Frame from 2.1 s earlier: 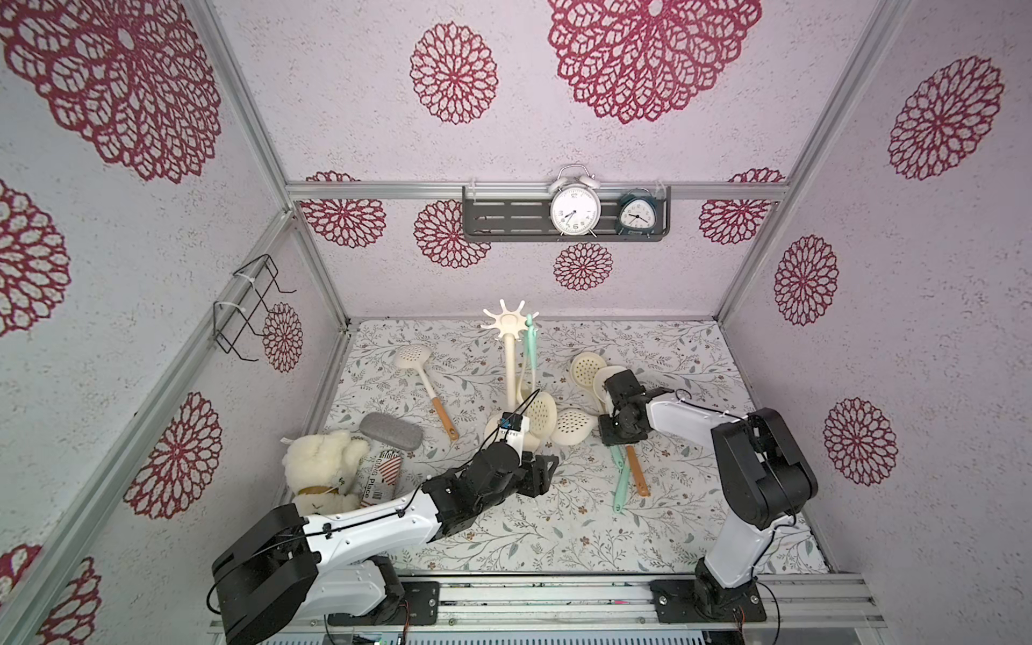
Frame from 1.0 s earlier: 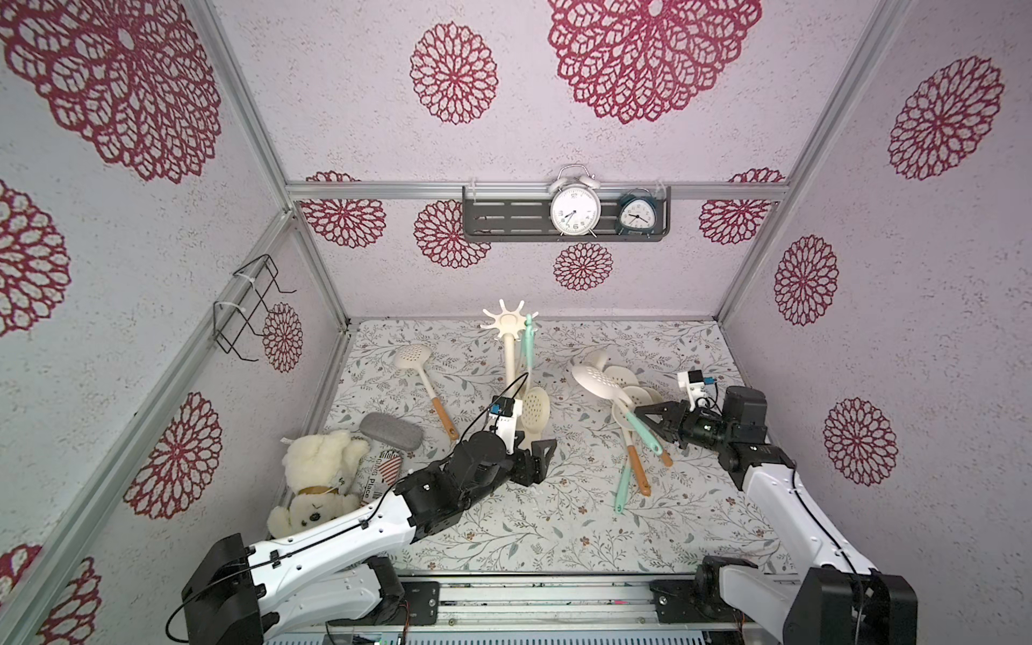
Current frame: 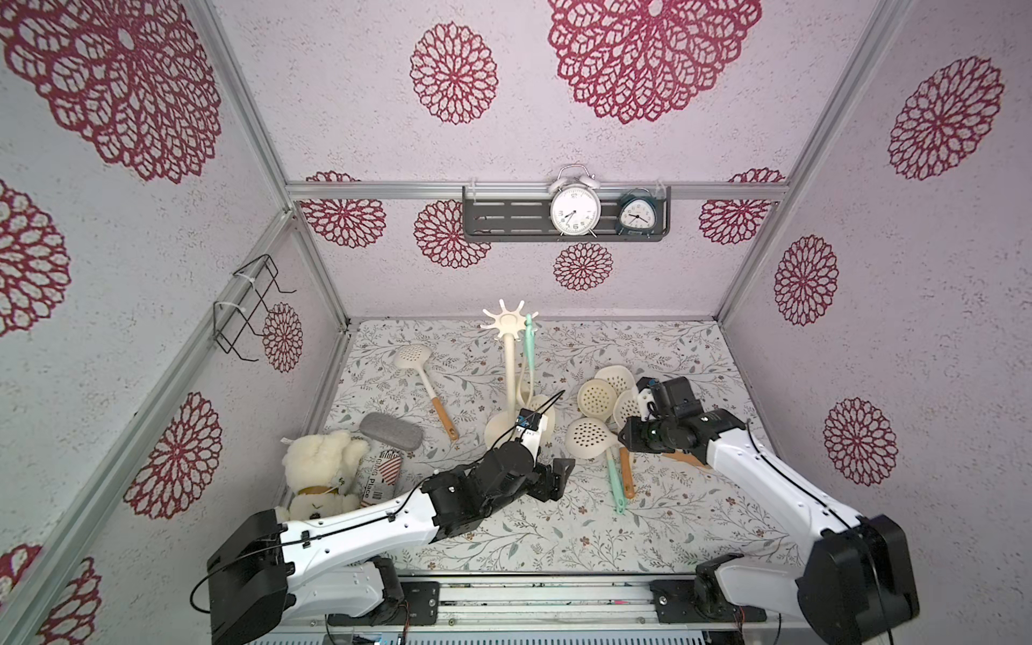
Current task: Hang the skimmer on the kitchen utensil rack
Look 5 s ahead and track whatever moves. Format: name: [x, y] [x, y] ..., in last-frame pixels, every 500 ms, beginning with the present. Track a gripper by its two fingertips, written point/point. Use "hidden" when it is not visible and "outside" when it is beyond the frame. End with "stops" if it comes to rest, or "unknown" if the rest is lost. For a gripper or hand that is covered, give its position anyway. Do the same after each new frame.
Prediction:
cream skimmer with mint handle: [605, 443] [605, 443] [605, 443] [606, 445] [616, 436] [628, 393] [646, 359] [643, 368] [614, 414] stops
robot's left gripper: [540, 450]/[573, 463] [500, 452]/[529, 454] [465, 442]/[487, 438] [465, 448]/[488, 443] [458, 438]/[484, 435] [477, 433]/[506, 439] [508, 435]/[540, 450] [527, 422]/[561, 441] [549, 428]/[585, 455] [568, 454]/[591, 476] [568, 466]/[573, 470]
robot's right gripper: [618, 438]/[627, 439] [572, 402]/[591, 401] [569, 394]/[584, 392] [577, 397]/[580, 397] [579, 374]/[581, 374] [629, 331]/[630, 332] [678, 298]/[678, 299] [686, 314]/[686, 315] [660, 363]/[660, 365] stops

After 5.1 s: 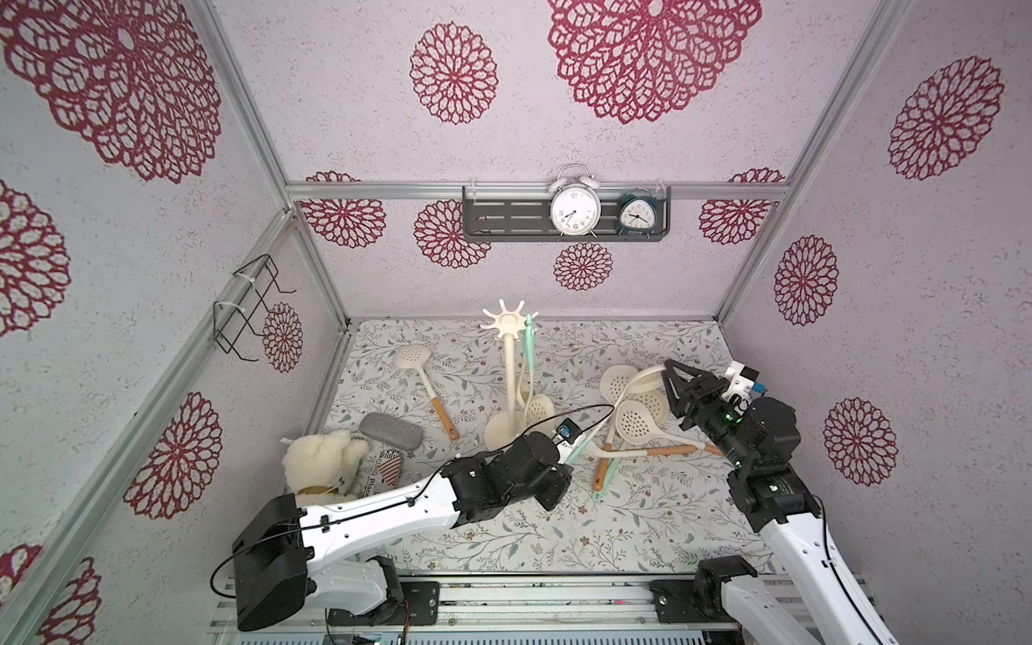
cream skimmer with mint handle: [611, 416] [583, 413] [565, 421] [560, 432] [559, 439] [554, 444] [530, 441] [515, 439] stops
robot's left gripper: [566, 466]/[570, 471] [531, 474]/[535, 478] [507, 492]/[511, 497] [501, 496]/[504, 500] [501, 496]/[505, 500] [479, 457]/[508, 490] [469, 402]/[504, 424] [477, 369]/[501, 381] [492, 372]/[500, 376] stops
robot's right gripper: [668, 361]/[665, 371] [648, 351]/[678, 343] [578, 416]/[597, 376] [558, 451]/[556, 423] [554, 442]/[552, 431] [556, 445]/[556, 439] [533, 436]/[537, 431] [504, 447]/[509, 442] [504, 446]/[508, 441] [485, 436]/[513, 407] [482, 416]/[500, 398]

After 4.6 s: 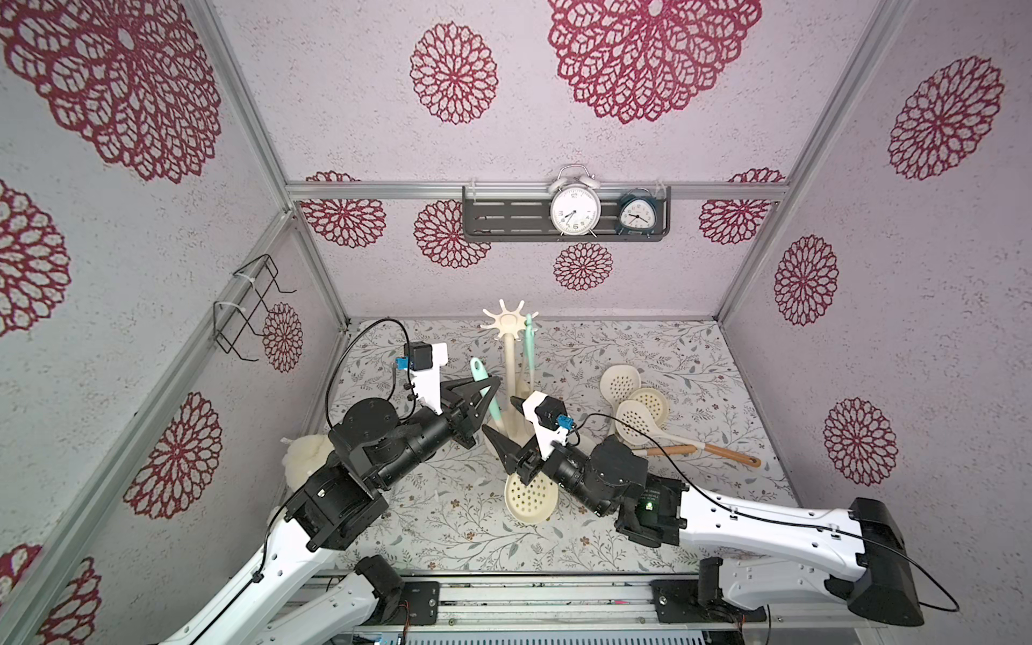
cream skimmer with mint handle: [510, 443] [510, 443] [570, 429] [614, 429] [616, 437] [613, 442] [613, 442] [614, 441] [615, 439] [607, 434] [595, 419]
cream skimmer with mint handle: [537, 382] [537, 382] [537, 382] [537, 382] [537, 382] [537, 382] [532, 376] [524, 369] [517, 364] [518, 373] [513, 379]
cream utensil rack: [511, 385] [511, 385] [511, 385] [511, 385] [511, 385] [511, 385] [510, 389] [505, 393] [497, 396] [494, 398] [490, 403]
robot's left gripper: [492, 377]/[497, 379] [492, 378]/[497, 380] [477, 379]/[505, 389] [496, 369]/[512, 379] [499, 361]/[510, 372] [513, 361]/[517, 372] [516, 359]/[518, 365] [512, 365]/[517, 371] [497, 365]/[505, 370] [493, 372]/[505, 378] [468, 382]/[495, 395]
robot's right gripper: [483, 426]/[510, 400] [484, 414]/[494, 403] [541, 397]/[546, 394] [598, 391]/[602, 389] [594, 399]/[598, 397] [590, 402]/[594, 400] [590, 402]/[594, 400] [592, 402]/[596, 400] [596, 400]/[600, 398] [580, 404]/[583, 401] [558, 388]/[561, 384]

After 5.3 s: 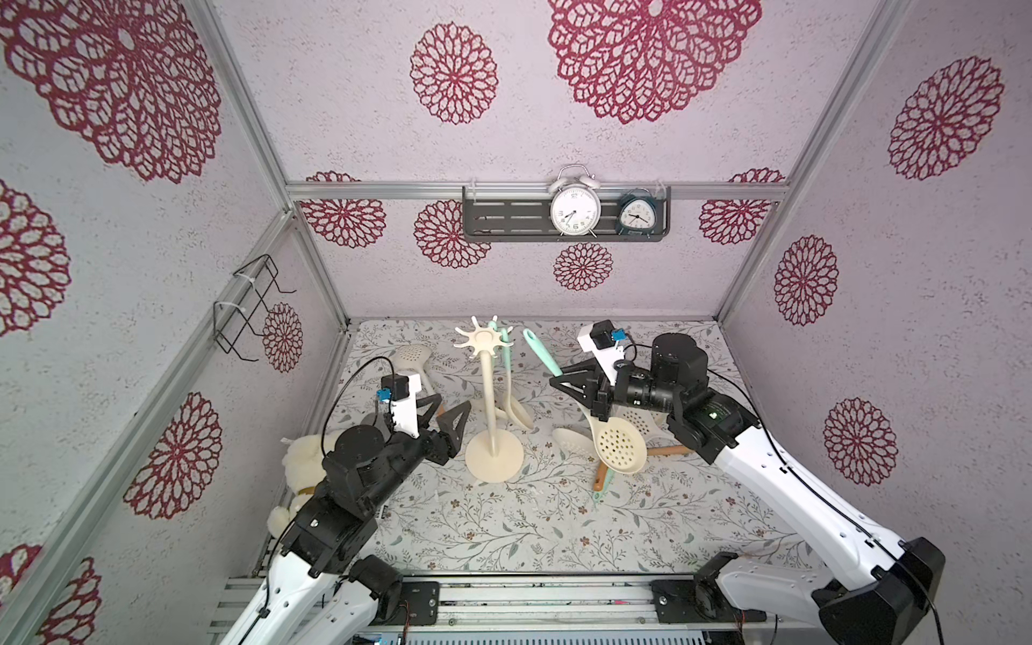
cream skimmer with mint handle: [587, 405] [582, 405] [574, 404] [566, 402] [549, 404] [519, 405] [514, 399] [511, 397] [522, 387] [539, 352] [534, 367]
cream skimmer with mint handle: [513, 379] [513, 379] [513, 379] [512, 378] [509, 376] [505, 374] [504, 373] [500, 369] [500, 361] [521, 339] [512, 349]
cream utensil rack: [490, 403] [490, 403] [490, 403] [489, 403] [487, 403] [491, 404] [492, 404] [490, 402] [497, 398] [508, 385] [505, 388]
robot's left gripper: [443, 397]/[471, 405] [443, 367]/[466, 371] [455, 365]/[475, 368] [459, 374]/[481, 377] [463, 387]/[486, 395] [476, 379]/[492, 389] [490, 385]/[500, 394] [493, 384]/[500, 390] [498, 376]/[505, 381] [511, 357]/[517, 361] [510, 361]/[516, 366]
robot's right gripper: [551, 380]/[553, 375] [546, 384]/[548, 380] [540, 384]/[541, 380] [533, 387]/[534, 382] [519, 393]/[520, 389] [522, 406]/[526, 393] [558, 414]/[565, 399] [589, 425]/[602, 416] [597, 433]/[611, 428] [607, 432]/[625, 429] [606, 441]/[628, 439]

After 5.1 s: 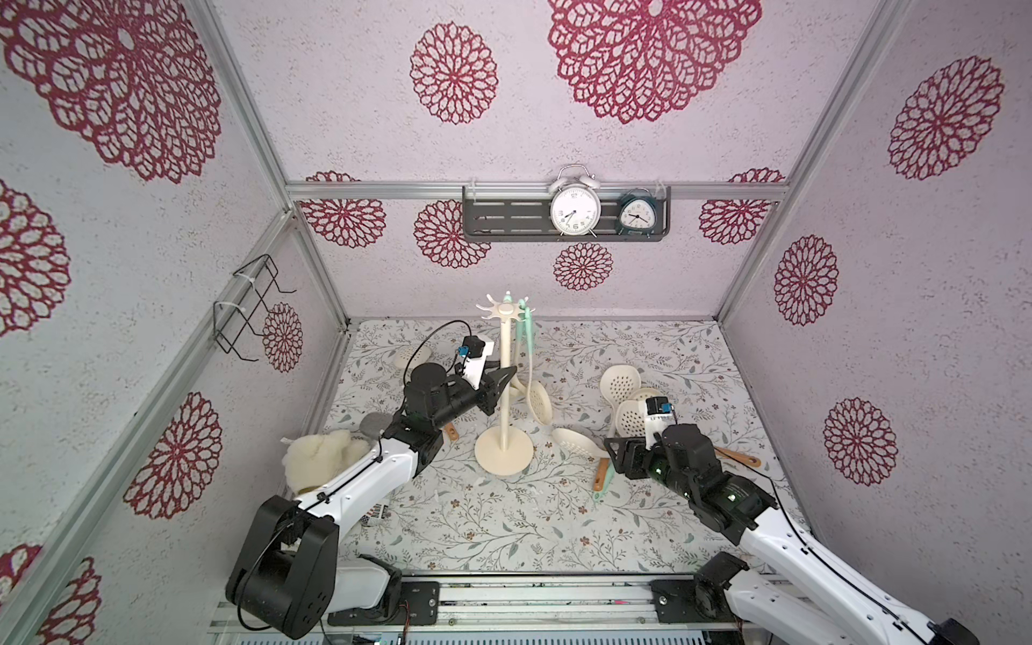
cream skimmer with mint handle: [534, 369] [527, 390] stops
cream skimmer with mint handle: [630, 439] [630, 439] [630, 439] [630, 439] [630, 439] [630, 439] [663, 405] [695, 361] [690, 337] [642, 321] [621, 310]
cream skimmer with wooden handle: [622, 448] [622, 448] [622, 448] [622, 448] [622, 448] [622, 448] [621, 456] [624, 465] stops
cream skimmer with wooden handle: [684, 437] [684, 437] [684, 437] [684, 437] [684, 437] [684, 437] [704, 442] [714, 443] stops
robot's left gripper: [508, 364]/[515, 369] [494, 379]/[512, 392] [457, 402]/[482, 410] [472, 444]/[496, 453] [513, 435]/[537, 450] [522, 426]/[546, 441] [525, 418]/[549, 435] [529, 401]/[555, 417] [481, 349]/[518, 359] [507, 309]/[548, 313] [525, 309]/[555, 314]
robot's right gripper: [605, 442]/[628, 441] [623, 431]/[655, 440] [656, 409]/[680, 417] [668, 414]/[687, 423] [655, 410]/[669, 417] [658, 409]/[663, 411] [702, 392]/[704, 393] [762, 356]/[764, 357] [746, 355]/[747, 357] [692, 335]/[692, 336] [670, 325]/[670, 326]

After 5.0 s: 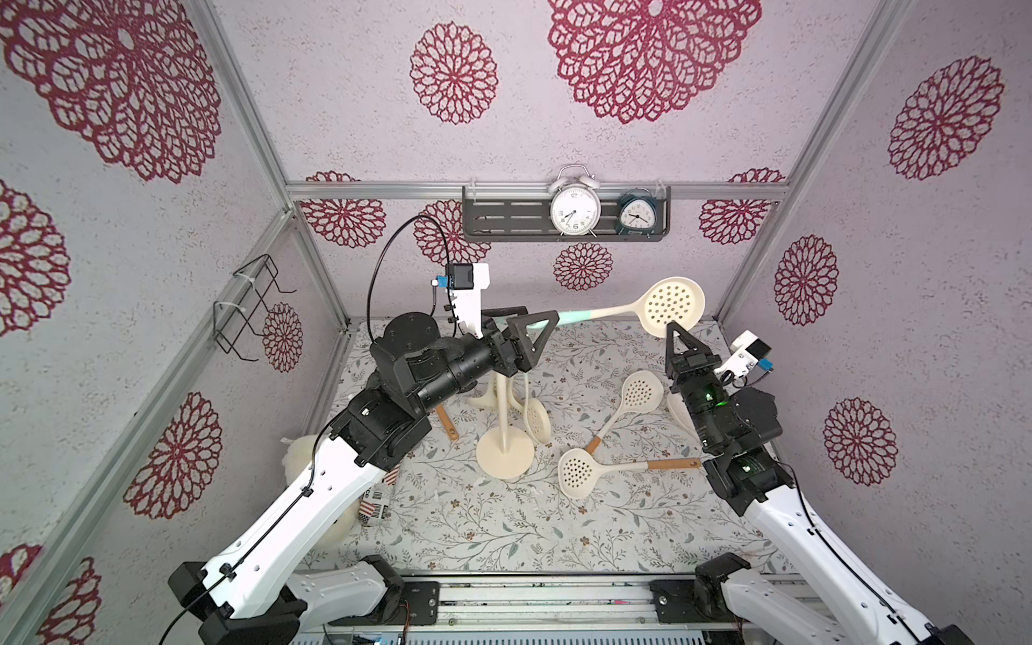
cream skimmer with mint handle: [621, 310] [611, 310] [577, 328] [553, 374] [556, 393] [566, 400] [586, 410] [598, 416] [610, 422] stops
robot's left gripper: [525, 309]/[555, 314] [541, 308]/[543, 309] [509, 311]/[515, 313] [499, 356]/[504, 358] [504, 365]/[509, 367] [506, 362]/[514, 366] [476, 396]/[505, 417] [487, 382]/[513, 397] [493, 369]/[512, 381] [502, 369]/[514, 377] [508, 366]/[515, 372]
robot's right gripper: [670, 325]/[670, 326] [661, 326]/[661, 327] [668, 319]/[697, 321] [564, 361]/[589, 327] [536, 398]/[548, 370] [531, 392]/[534, 385] [567, 402]/[571, 398] [591, 399]/[595, 396] [590, 402]/[595, 399] stops

